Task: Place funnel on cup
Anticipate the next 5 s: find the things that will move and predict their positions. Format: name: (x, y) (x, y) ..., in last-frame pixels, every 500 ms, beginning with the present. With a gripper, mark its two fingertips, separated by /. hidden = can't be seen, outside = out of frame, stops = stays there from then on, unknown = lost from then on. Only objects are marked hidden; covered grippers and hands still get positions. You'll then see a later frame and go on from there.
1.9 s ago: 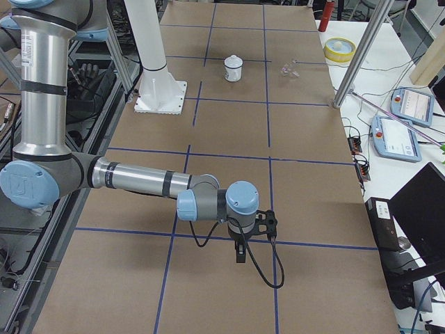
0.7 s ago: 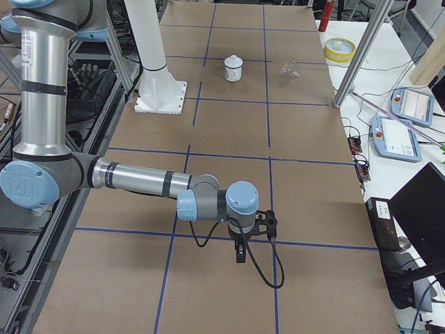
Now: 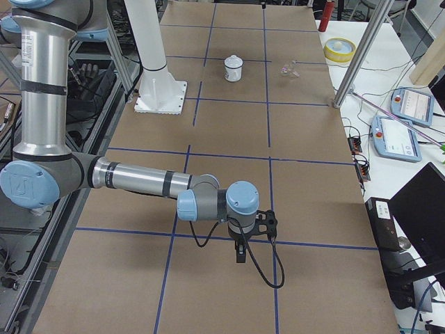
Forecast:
robot's left gripper: (268, 9)/(263, 14) (251, 33)/(249, 38) (239, 50)/(238, 56) (235, 56)/(234, 62) (235, 58)/(234, 64) (234, 59)/(234, 64) (234, 59)/(233, 64) (234, 57)/(234, 60) (237, 34)/(235, 37) (234, 41)/(232, 44) (230, 55)/(229, 57)

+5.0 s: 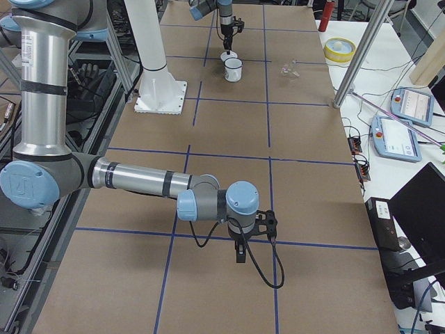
clear funnel: (289, 70) (289, 70) (289, 70) (289, 70) (289, 70) (289, 70) (289, 70) (289, 70) (289, 70) (288, 63) (283, 47)
robot's left gripper: (230, 55)/(228, 58) (229, 59)/(227, 61) (229, 59)/(228, 62) (233, 53)/(229, 59) (250, 38)/(251, 42) (271, 48)/(279, 45) (280, 65)/(289, 61) (281, 68)/(290, 65) (287, 67)/(295, 64) (292, 67)/(295, 66) (289, 44)/(289, 44)

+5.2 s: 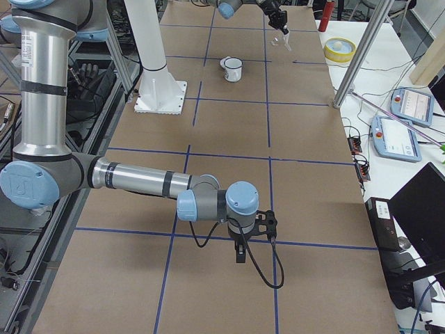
clear funnel: (281, 40) (280, 40) (265, 40) (247, 41) (237, 46) (235, 54) (234, 60) stops
robot's left gripper: (286, 38)/(287, 38) (285, 36)/(285, 36) (279, 39)/(280, 39) (253, 44)/(254, 44) (239, 52)/(239, 53) (238, 63)/(238, 64) (234, 69)/(234, 70) (234, 67)/(234, 72) (246, 46)/(243, 54) (258, 10)/(252, 17) outside/(247, 4)

